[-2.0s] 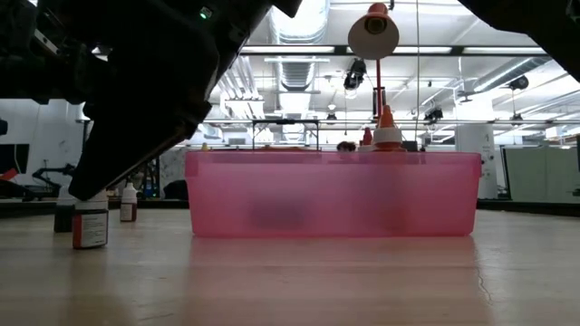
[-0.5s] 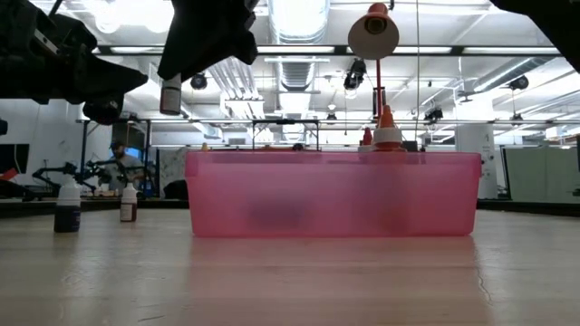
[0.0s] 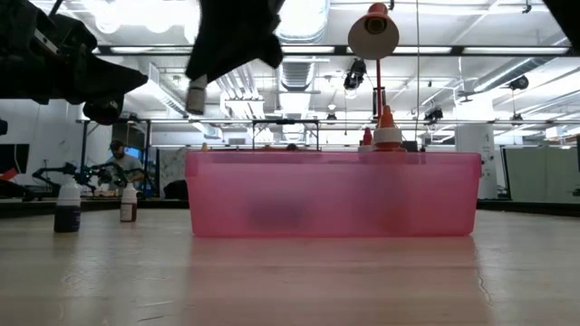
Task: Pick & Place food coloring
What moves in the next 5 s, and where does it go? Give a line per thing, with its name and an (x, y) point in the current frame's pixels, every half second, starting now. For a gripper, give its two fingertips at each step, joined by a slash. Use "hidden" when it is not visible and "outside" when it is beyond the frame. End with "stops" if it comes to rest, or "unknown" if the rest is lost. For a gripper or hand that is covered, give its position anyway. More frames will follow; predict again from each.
small red dropper bottle: (197, 93) (265, 110) (274, 129) hidden hidden hidden hidden hidden hidden hidden hidden
robot's right gripper: (189, 82)/(194, 86) (257, 98)/(260, 101) (270, 120)/(274, 123) (266, 155)/(272, 157) (261, 177)/(268, 177) (272, 189)/(279, 189) (275, 195)/(285, 195) (267, 191)/(285, 190) (264, 161)/(279, 162) (264, 86)/(276, 92) (304, 57)/(311, 67)

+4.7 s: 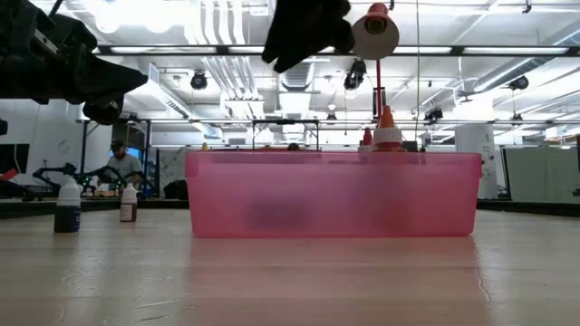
robot's right gripper: (263, 65)/(273, 73) (326, 22)/(328, 38) (372, 32)/(368, 45) (406, 72)/(402, 82) (425, 107)/(422, 115) (431, 109)/(433, 115) (440, 98)/(442, 103) stops

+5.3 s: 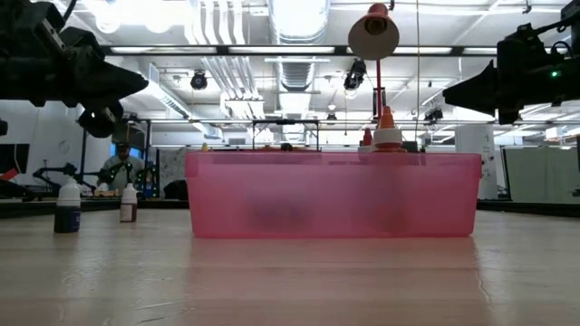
robot's left gripper: (143, 85)/(143, 85) (153, 52)/(143, 32) (185, 27)/(186, 5) (196, 57)/(207, 46) (190, 97)/(203, 96) (204, 132)/(219, 135) (208, 152)/(224, 155) (204, 170)/(220, 173) (206, 169)/(220, 171) (208, 170)/(218, 172) (214, 153)/(222, 153)

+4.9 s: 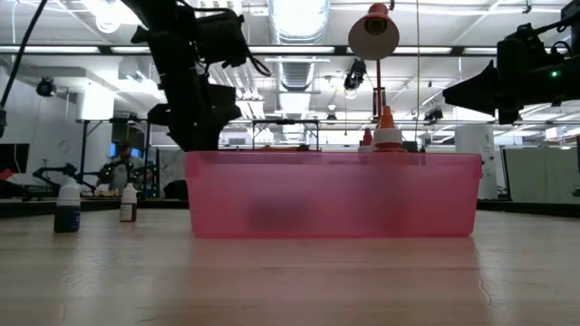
yellow food coloring bottle: hidden (222, 127) (248, 94) (290, 103) (324, 115) (333, 145) (340, 168) hidden hidden (349, 176) (349, 176)
robot's left gripper: (211, 159)/(220, 159) (227, 116)/(234, 114) (253, 81)/(257, 77) (298, 82)/(301, 78) (330, 88)/(335, 85) (336, 122)/(340, 121) (349, 145)/(354, 145) (357, 153)/(363, 155) (354, 154)/(364, 156) (346, 145)/(355, 147) (325, 80)/(334, 76)

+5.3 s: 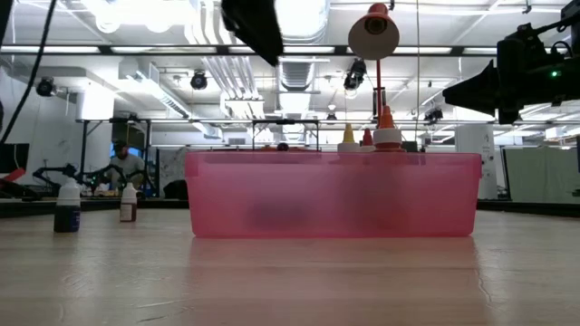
green food coloring bottle: hidden hidden hidden hidden hidden hidden hidden hidden hidden (53, 80) (169, 26)
robot's left gripper: (277, 55)/(283, 48) (194, 64)/(189, 53) (103, 53)/(76, 33) (35, 42)/outside (27, 60)/outside (15, 114)/outside outside outside outside (27, 61)/outside (186, 14)/outside

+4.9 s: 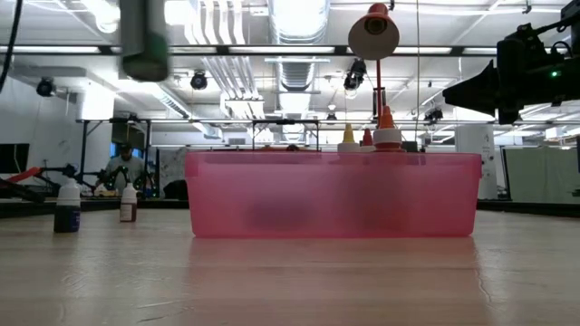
green food coloring bottle: (143, 22) (247, 46) (299, 84) (324, 128) (344, 161) (349, 169) (354, 172) stops
robot's left gripper: (158, 10)/outside (248, 43)/(250, 31) (302, 72)/(307, 64) (322, 112)/(327, 109) (340, 141)/(346, 141) (344, 151)/(349, 151) (348, 149)/(357, 149) (321, 109)/(327, 103) (239, 78)/(243, 68) (165, 136)/(177, 134) (138, 176)/(150, 178)

